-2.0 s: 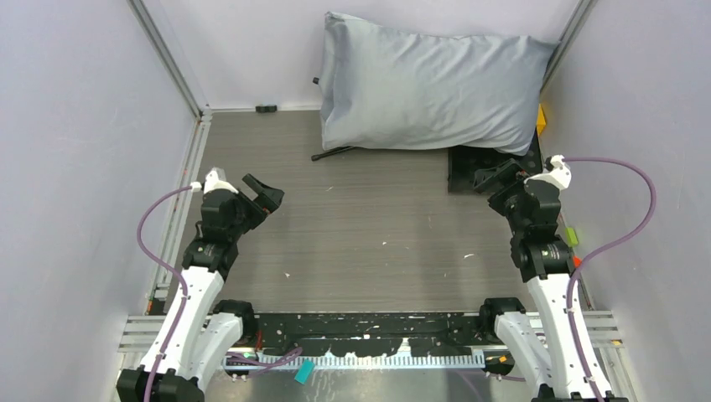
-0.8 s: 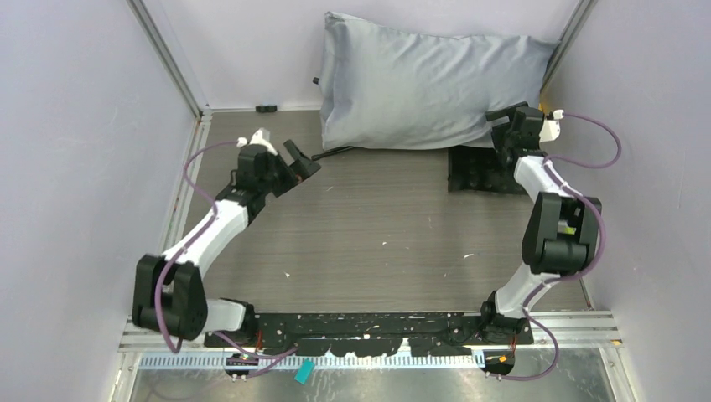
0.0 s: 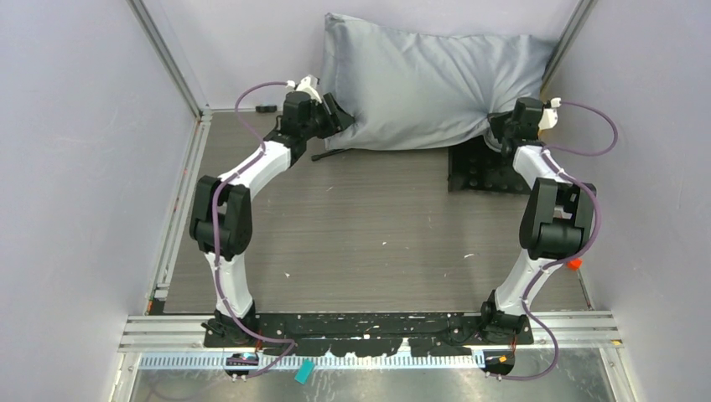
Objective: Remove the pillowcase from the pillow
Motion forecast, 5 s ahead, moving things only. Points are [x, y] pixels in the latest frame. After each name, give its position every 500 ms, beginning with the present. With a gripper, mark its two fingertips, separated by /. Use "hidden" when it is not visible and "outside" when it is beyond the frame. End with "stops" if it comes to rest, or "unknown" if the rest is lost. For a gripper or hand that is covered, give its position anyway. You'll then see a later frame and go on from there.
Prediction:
white pillow: [431, 88] [424, 87] [415, 63] [400, 180] [397, 203] [395, 219] [394, 220] [394, 220] [402, 219] stops
grey pillowcase: [431, 88] [424, 87] [415, 63] [400, 180] [397, 203] [395, 219] [394, 220] [394, 220] [402, 219] stops
robot's left gripper: [341, 123]/[353, 118] [344, 70]/[344, 70] [305, 10]/[306, 10] [296, 175]/[313, 169] [263, 213]/[290, 203] [248, 216]/[274, 204] [256, 237]/[280, 226] [264, 235]/[277, 228] [305, 223]/[309, 219] [313, 201]/[314, 200] [310, 205]/[311, 203]
robot's right gripper: [490, 117]/[490, 118] [507, 78]/[507, 78] [531, 17]/[531, 17] [489, 124]/[500, 146] [434, 160]/[456, 173] [331, 210]/[361, 199] [344, 214]/[344, 214] [375, 196]/[394, 192] [354, 212]/[383, 203] [322, 230]/[351, 215] [320, 223]/[321, 223]

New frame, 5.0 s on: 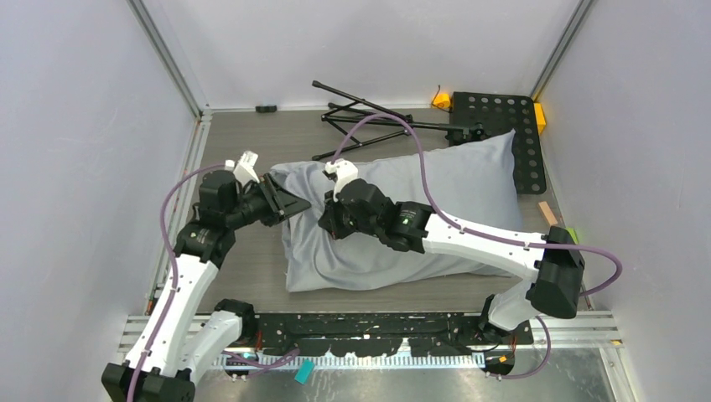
white pillow: [402, 219] [402, 215] [403, 215] [403, 212] [403, 211] [403, 211] [403, 211] [401, 207] [394, 202] [398, 204] [400, 214]
grey pillowcase: [402, 219] [404, 215] [405, 215] [405, 212] [407, 211] [408, 211] [408, 211] [413, 207] [421, 203] [412, 205] [412, 214]
robot's left gripper: [305, 205]/[309, 202] [272, 228]/[291, 220] [304, 236]/[314, 229] [306, 219]/[309, 217] [300, 221]/[310, 214] [285, 230]/[304, 216] [307, 230]/[312, 222] [305, 196]/[306, 195] [296, 186]/[296, 185] [308, 199]/[309, 198] [309, 220]/[310, 219]
robot's right gripper: [321, 222]/[321, 222] [342, 206]/[342, 206] [339, 219]/[340, 219] [321, 252]/[345, 237] [346, 232]/[346, 232] [358, 233]/[358, 233] [354, 237]/[354, 237] [356, 240]/[356, 240] [403, 211]/[403, 211] [371, 203]/[392, 195] [311, 189]/[335, 171]

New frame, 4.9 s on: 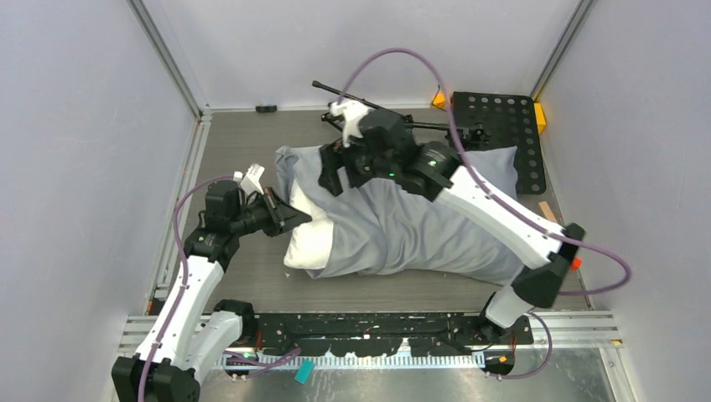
robot's left gripper: [310, 218]/[310, 218] [306, 224]/[307, 223] [311, 229]/[312, 229] [315, 232]/[316, 232] [309, 227]/[310, 227] [317, 219]/[318, 219] [317, 206]/[318, 206] [314, 203]/[315, 203] [294, 192]/[295, 192] [298, 195]/[299, 195] [309, 213]/[310, 213]
robot's right gripper: [319, 184]/[344, 167] [305, 206]/[323, 183] [319, 169]/[331, 159] [350, 151]/[360, 146] [369, 155]/[382, 151] [340, 163]/[367, 152] [334, 219]/[358, 194] [327, 240]/[348, 212] [363, 256]/[383, 233] [369, 249]/[393, 226] [348, 208]/[375, 186]

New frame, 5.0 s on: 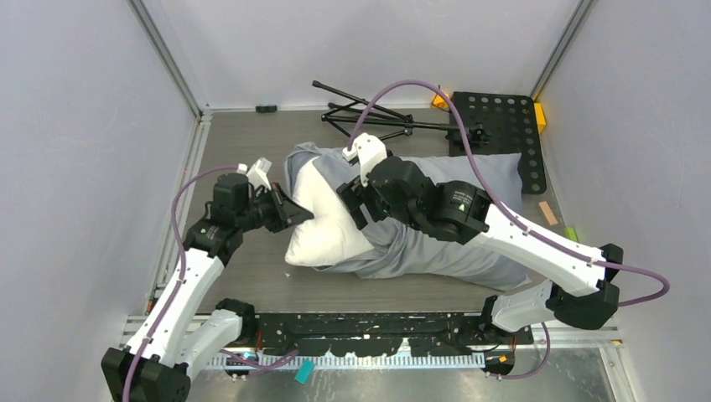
white pillow: [404, 218] [415, 227] [418, 230] [418, 230] [418, 230] [419, 231] [426, 229] [430, 230] [431, 230] [421, 225] [411, 233]
grey pillowcase: [425, 218] [435, 225] [437, 228] [437, 228] [437, 228] [437, 229] [441, 228] [445, 230] [454, 229] [444, 226] [430, 233]
robot's left gripper: [311, 215]/[312, 215] [310, 232]/[332, 230] [274, 211]/[296, 195] [263, 211]/[283, 192] [275, 216]/[290, 197] [282, 205]/[294, 190] [298, 193]/[312, 186] [312, 188]/[316, 186] [315, 190]/[318, 188] [297, 199]/[311, 189] [289, 204]/[305, 191]
robot's right gripper: [348, 206]/[375, 184] [359, 191]/[390, 175] [364, 196]/[394, 180] [321, 195]/[350, 176] [297, 234]/[324, 211] [333, 239]/[334, 238] [349, 223]/[349, 223] [352, 227]/[352, 227] [362, 219]/[362, 219] [342, 204]/[342, 204] [320, 203]/[347, 190]

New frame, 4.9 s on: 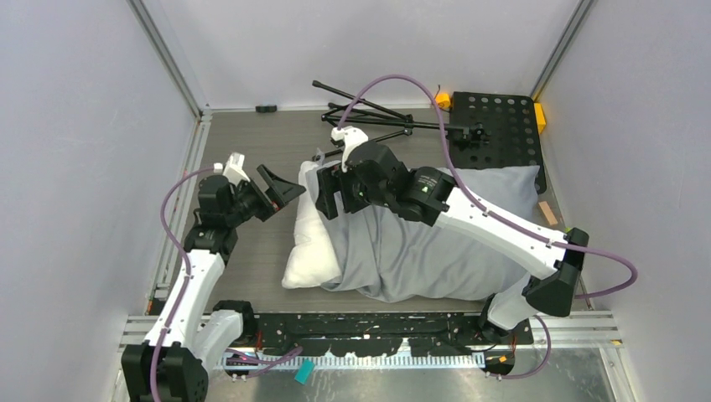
white pillow: [411, 233] [411, 233] [411, 233] [406, 230] [385, 217] [376, 217] [372, 217] [371, 212] [376, 211] [376, 204] [388, 199]
grey pillowcase: [430, 233] [430, 233] [430, 233] [434, 231] [418, 227] [408, 224] [403, 223] [408, 219] [421, 217] [426, 206] [433, 199]
robot's left gripper: [287, 201]/[303, 187] [297, 223]/[311, 210] [305, 232]/[316, 222] [309, 219]/[309, 218] [277, 185]/[277, 184] [271, 185]/[271, 184] [270, 184]/[270, 184] [267, 178]/[268, 178] [261, 175]/[261, 174] [260, 176]/[260, 175] [231, 186]/[251, 168]
robot's right gripper: [318, 205]/[345, 192] [333, 211]/[358, 198] [352, 205]/[352, 205] [392, 192]/[392, 192] [415, 180]/[415, 180] [369, 199]/[399, 190] [333, 218]/[366, 214] [372, 223]/[372, 223] [428, 207]/[428, 207] [426, 173]/[426, 173] [405, 144]/[405, 144]

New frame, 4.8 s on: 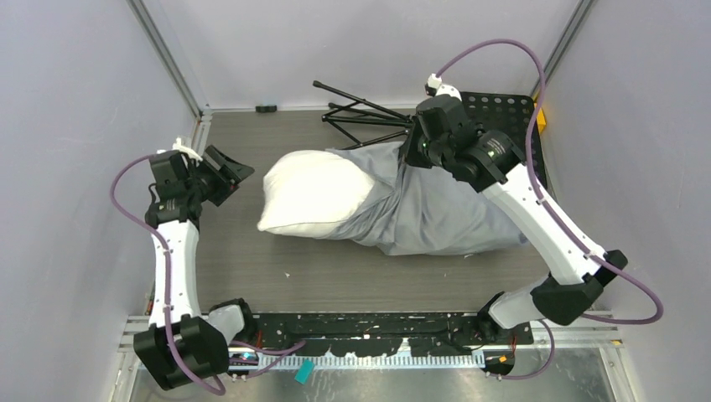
white pillow: [387, 200] [392, 198] [392, 197] [393, 196] [391, 195] [388, 196] [379, 194] [376, 187] [373, 182] [363, 180] [356, 174]
grey pillowcase: [432, 200] [435, 197] [435, 196] [429, 196] [419, 198] [415, 198] [413, 197] [430, 189] [437, 182] [418, 181] [405, 175]
robot's left gripper: [239, 184]/[252, 169] [251, 186]/[273, 175] [256, 203]/[281, 190] [296, 205]/[299, 203] [293, 192]/[295, 191] [290, 190]/[292, 189] [278, 188]/[280, 187] [249, 171]/[252, 170] [244, 162]/[246, 162] [245, 166]/[248, 165] [222, 166]/[261, 157]
robot's right gripper: [403, 151]/[403, 151] [407, 142]/[407, 142] [406, 141]/[406, 141] [403, 147]/[406, 148] [376, 199]/[404, 190] [352, 234]/[384, 228] [367, 226]/[367, 226] [439, 198]/[439, 198] [439, 170]/[439, 170] [406, 167]/[406, 167] [406, 147]/[407, 147]

